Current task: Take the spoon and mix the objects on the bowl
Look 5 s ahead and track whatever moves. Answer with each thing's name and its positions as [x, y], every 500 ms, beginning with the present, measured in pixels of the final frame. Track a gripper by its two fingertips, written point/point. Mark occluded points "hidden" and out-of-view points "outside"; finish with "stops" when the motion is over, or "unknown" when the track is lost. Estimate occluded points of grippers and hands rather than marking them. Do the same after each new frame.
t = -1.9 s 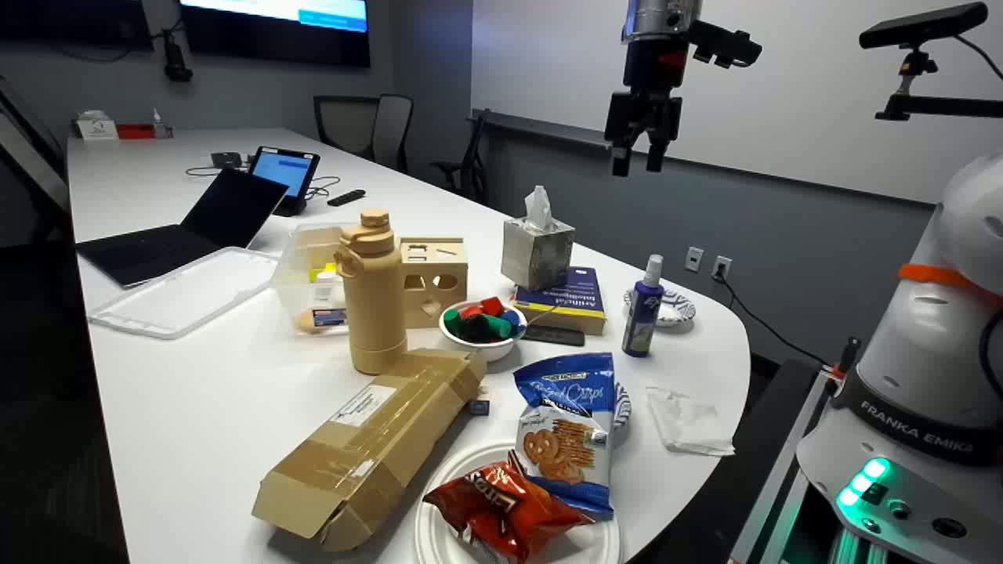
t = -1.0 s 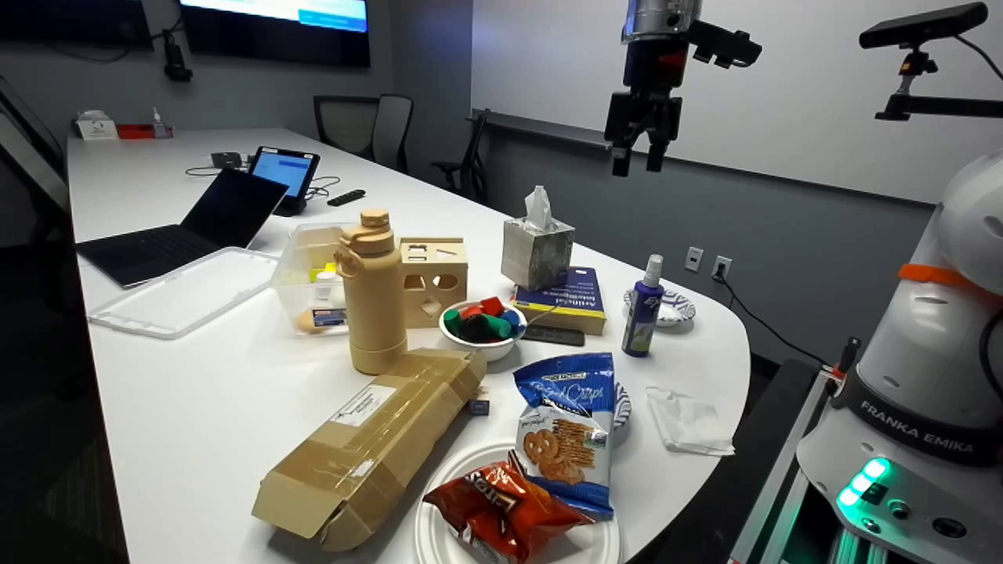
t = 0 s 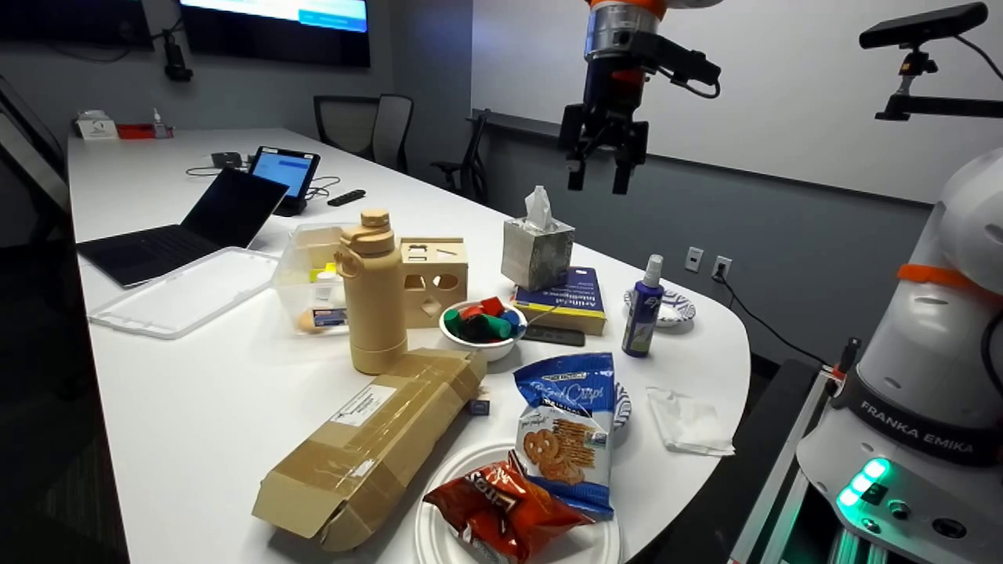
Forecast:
gripper: [619, 194]/[579, 192] [585, 219]/[535, 204] [570, 255]/[519, 234] [577, 289]/[524, 272] [581, 315]/[527, 298] [571, 319]/[520, 299] [578, 327]/[526, 308] [567, 330]/[534, 318] [566, 329]/[534, 318] [550, 323]/[540, 319] [540, 311]/[536, 310]

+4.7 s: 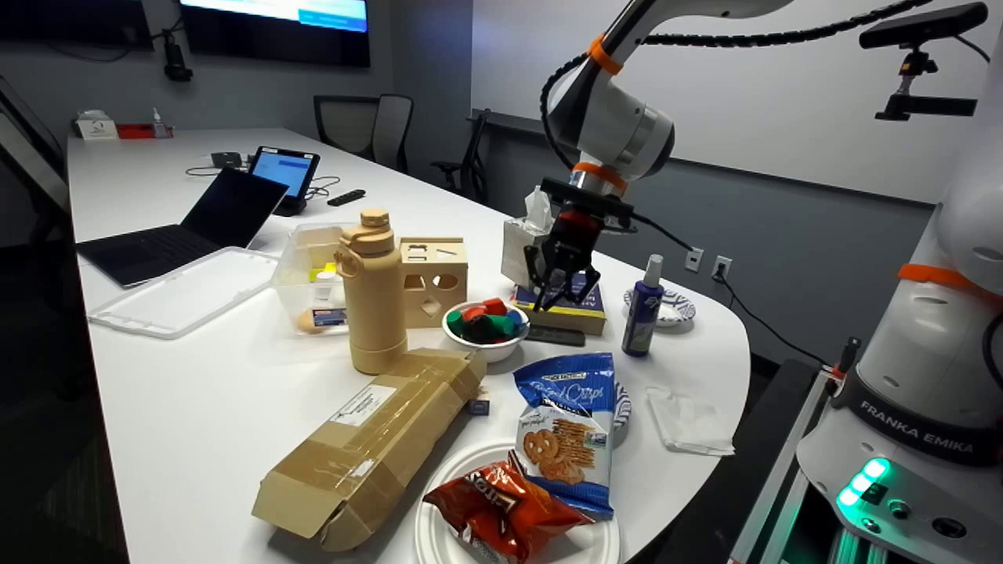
metal spoon: [525, 320] [519, 314] [513, 309] [506, 308] [500, 311] [495, 313] [480, 310] [476, 311] [478, 314] [468, 318] [464, 310]
white bowl of colored blocks: [486, 332] [486, 332] [486, 332] [480, 332] [476, 331] [475, 331] [461, 328] [456, 327] [456, 326] [453, 326] [447, 324]
gripper: [545, 317]/[539, 315] [539, 311]/[535, 310] [531, 301]/[527, 300] [512, 292]/[509, 291] [509, 302]/[505, 301] [508, 311]/[504, 310] [491, 308]/[488, 307] [490, 305]/[486, 304] [504, 316]/[500, 315] [486, 320]/[483, 319] [476, 307]/[473, 306]

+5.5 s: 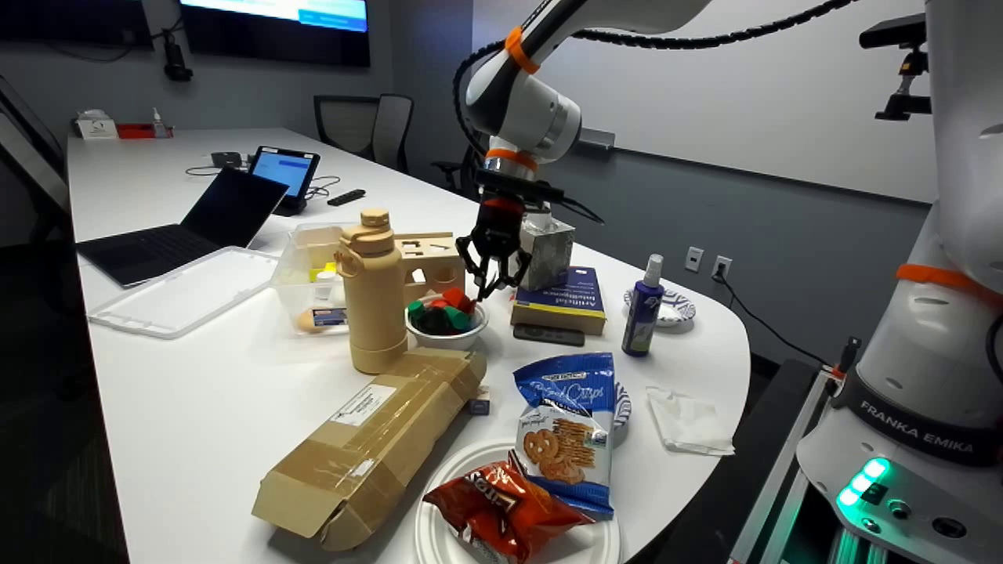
metal spoon: [467, 310] [469, 318] [450, 318] [452, 317] [454, 317] [447, 318] [436, 314] [434, 311] [444, 315] [449, 320] [451, 323]
gripper: [487, 304]/[484, 303] [494, 317]/[490, 316] [464, 317]/[460, 316] [453, 301]/[449, 301] [467, 306]/[463, 306] [466, 328]/[463, 327] [443, 318]/[439, 318] [441, 305]/[438, 304] [459, 321]/[455, 320] [464, 332]/[460, 331] [477, 336]/[451, 331]

